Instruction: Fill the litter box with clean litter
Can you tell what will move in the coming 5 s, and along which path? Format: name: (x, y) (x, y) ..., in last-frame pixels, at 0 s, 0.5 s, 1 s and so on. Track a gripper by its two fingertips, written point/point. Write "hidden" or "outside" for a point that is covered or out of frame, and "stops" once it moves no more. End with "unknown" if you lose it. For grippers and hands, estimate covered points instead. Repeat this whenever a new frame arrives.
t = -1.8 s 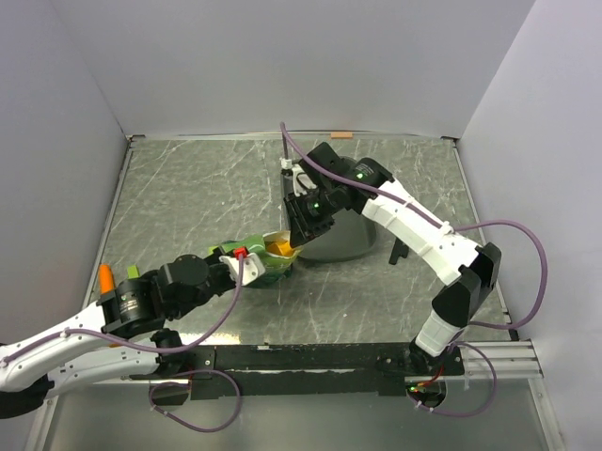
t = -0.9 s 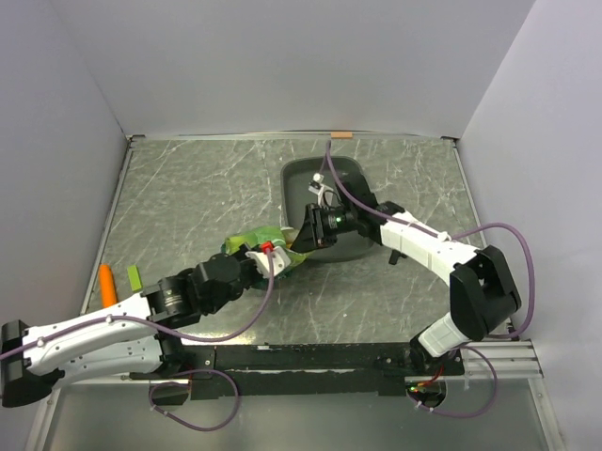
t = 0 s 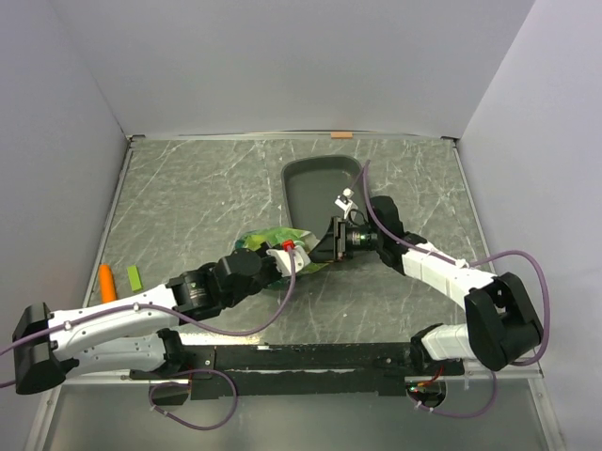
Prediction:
orange plastic scoop: (293, 256) (277, 264) (260, 267) (256, 269) (276, 272) (286, 272) (293, 271) (299, 268) (305, 261) (316, 242) (328, 235)
green litter bag: (277, 252) (265, 257) (245, 260) (233, 261) stops
robot's left gripper: (283, 251)/(283, 251) (273, 252)/(273, 252) (247, 254)/(247, 254) (252, 257)/(252, 257) (249, 254)/(249, 254) (246, 252)/(246, 252) (245, 251)/(245, 251) (243, 248)/(243, 248) (242, 245)/(242, 245) (239, 243)/(239, 243) (234, 242)/(234, 242)
robot's right gripper: (307, 259)/(310, 260) (278, 274)/(281, 276) (245, 279)/(248, 281) (262, 277)/(265, 279) (288, 281)/(290, 283) (302, 283)/(303, 285) (310, 288)/(312, 289) (320, 287)/(322, 288) (323, 282)/(325, 284) (328, 263)/(330, 266) (334, 249)/(337, 253)

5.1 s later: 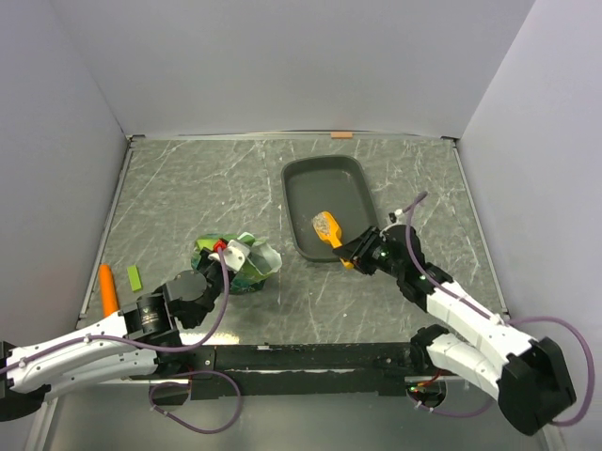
orange plastic scoop: (331, 237) (318, 233) (312, 234) (300, 238) (291, 240) (314, 210) (315, 226) (297, 248) (283, 260) (267, 260) (269, 255)
dark grey litter box: (331, 208) (331, 208) (331, 208) (321, 211) (306, 217) stops
robot's right gripper: (334, 250)/(338, 254) (321, 245)/(328, 247) (320, 247)/(327, 244) (308, 251)/(315, 248) (292, 258)/(299, 255) (323, 228)/(331, 225) (325, 237)/(332, 233) (322, 269)/(328, 264) (308, 276)/(313, 271) (275, 272)/(281, 269) (278, 261)/(284, 260)

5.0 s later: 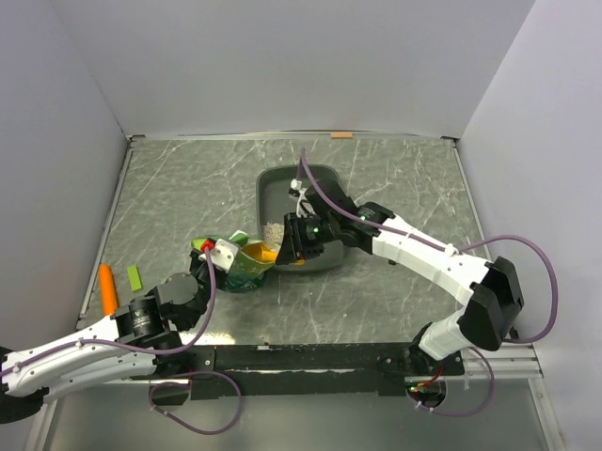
orange plastic scoop: (269, 255) (269, 251) (269, 249) (269, 248) (267, 247) (264, 248) (260, 253) (257, 258) (264, 258) (280, 259) (289, 259)
robot's left gripper: (227, 242)/(227, 242) (227, 242)/(227, 242) (227, 241)/(227, 241) (227, 241)/(227, 241) (227, 241)/(227, 241) (233, 243)/(233, 243) (236, 244)/(236, 244) stops
robot's right gripper: (278, 261)/(284, 260) (279, 253)/(286, 253) (280, 249)/(287, 249) (280, 244)/(287, 245) (277, 243)/(284, 243) (265, 242)/(272, 241) (257, 251)/(264, 251) (260, 260)/(265, 261) (271, 259)/(274, 261) (291, 262)/(293, 264) (306, 261)/(307, 263)

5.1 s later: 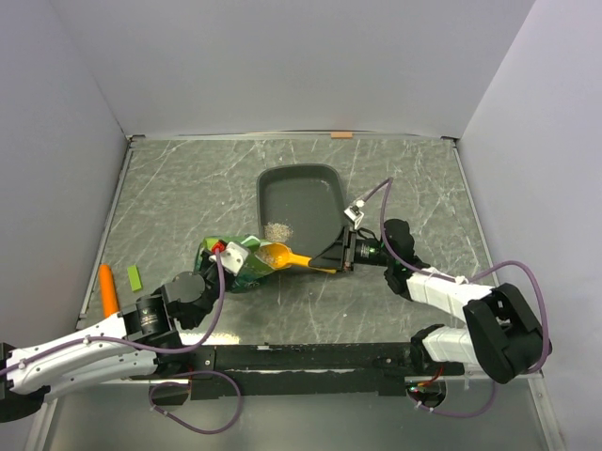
orange plastic scoop: (291, 258) (299, 260) (307, 260) (311, 260) (317, 253) (330, 238) (344, 222) (341, 219) (327, 212) (306, 227) (292, 243)
robot's right gripper: (309, 262)/(310, 264) (322, 266)/(322, 268) (330, 270)/(331, 271) (336, 271)/(337, 272) (343, 261)/(344, 264) (349, 245)/(351, 249) (356, 228)/(362, 230) (343, 225)/(351, 224) (332, 223)/(340, 220) (324, 240)/(331, 236) (312, 250)/(318, 247)

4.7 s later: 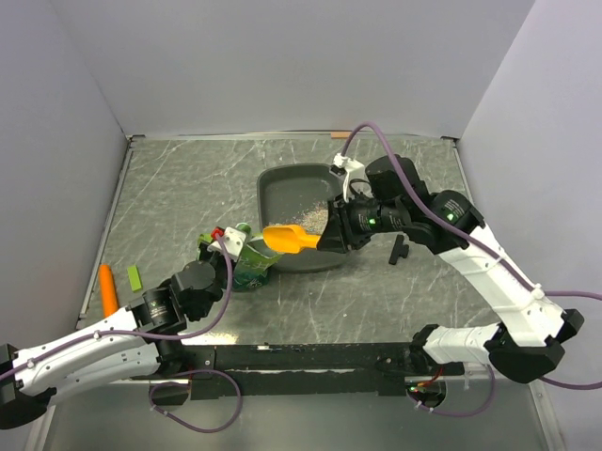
orange plastic scoop: (296, 240) (287, 245) (278, 250) (267, 254) (258, 262) (254, 268) (249, 266) (250, 263) (260, 264) (268, 266) (274, 268)
robot's right gripper: (318, 246)/(324, 242) (307, 250)/(313, 247) (289, 254)/(294, 252) (274, 258)/(280, 255) (264, 274)/(270, 272) (261, 278)/(266, 278) (252, 272)/(255, 274) (253, 267)/(255, 270) (266, 270)/(266, 272) (280, 279)/(280, 281) (294, 284)/(295, 286)

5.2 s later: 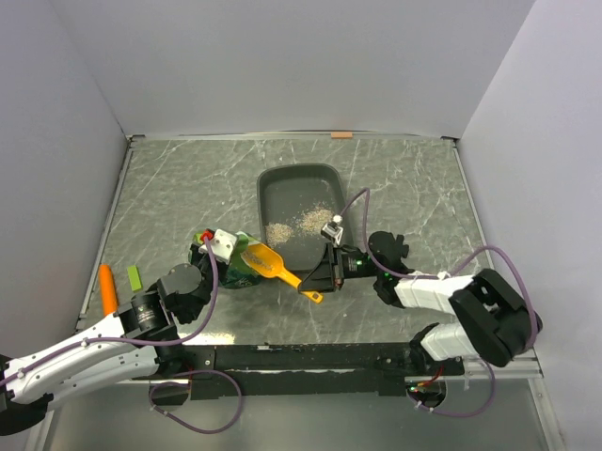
orange plastic scoop: (277, 269) (286, 270) (296, 270) (314, 249) (335, 224) (320, 216) (324, 211) (308, 213) (295, 252) (291, 266) (282, 268)
robot's right gripper: (298, 287)/(298, 289) (304, 293)/(305, 294) (315, 295)/(317, 296) (330, 273)/(332, 275) (338, 244)/(344, 244) (326, 238)/(333, 235) (333, 238)/(339, 233) (319, 240)/(326, 235) (317, 275)/(323, 270) (316, 287)/(321, 282) (303, 285)/(309, 280)

